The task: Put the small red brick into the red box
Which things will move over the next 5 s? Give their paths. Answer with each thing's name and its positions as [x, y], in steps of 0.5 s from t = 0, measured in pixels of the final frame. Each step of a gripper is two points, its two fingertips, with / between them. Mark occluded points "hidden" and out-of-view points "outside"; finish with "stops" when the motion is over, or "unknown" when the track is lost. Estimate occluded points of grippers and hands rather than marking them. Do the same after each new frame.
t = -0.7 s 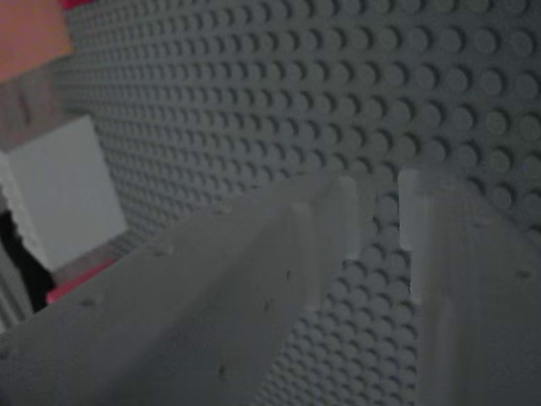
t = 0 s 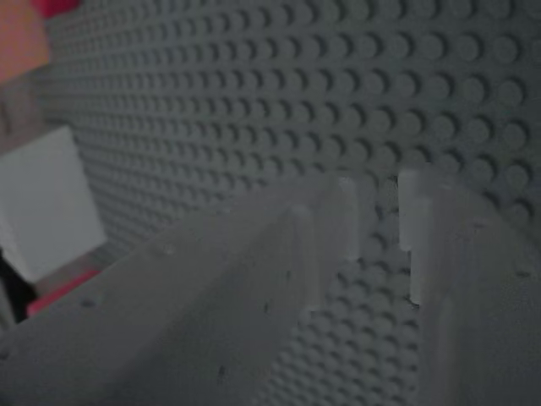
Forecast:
small red brick: [55, 5] hidden hidden hidden [278, 109] [268, 125] [277, 153] [314, 193] [353, 227] stops
white robot gripper: [369, 207]/[402, 206] [369, 207]/[402, 206] [356, 206]/[402, 206] [295, 202]/[402, 206] [238, 200]/[402, 206] [185, 200]/[402, 206] [161, 200]/[402, 206] [212, 201]/[402, 206] [308, 203]/[402, 206] stops

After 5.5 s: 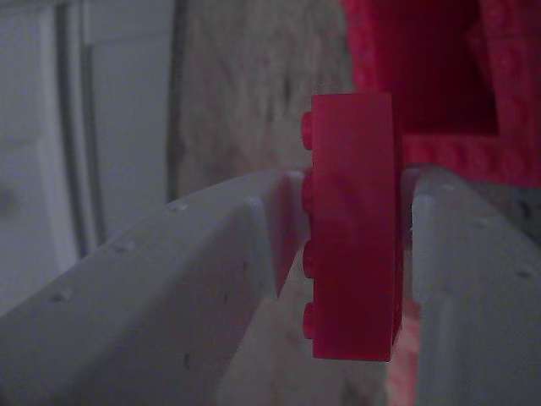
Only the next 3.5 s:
small red brick: [353, 227] [353, 227] [391, 183] [487, 74] hidden hidden hidden hidden
white robot gripper: [308, 203]/[402, 206] [308, 203]/[402, 206] [321, 204]/[402, 206] [355, 206]/[402, 206] [369, 207]/[402, 206] stops

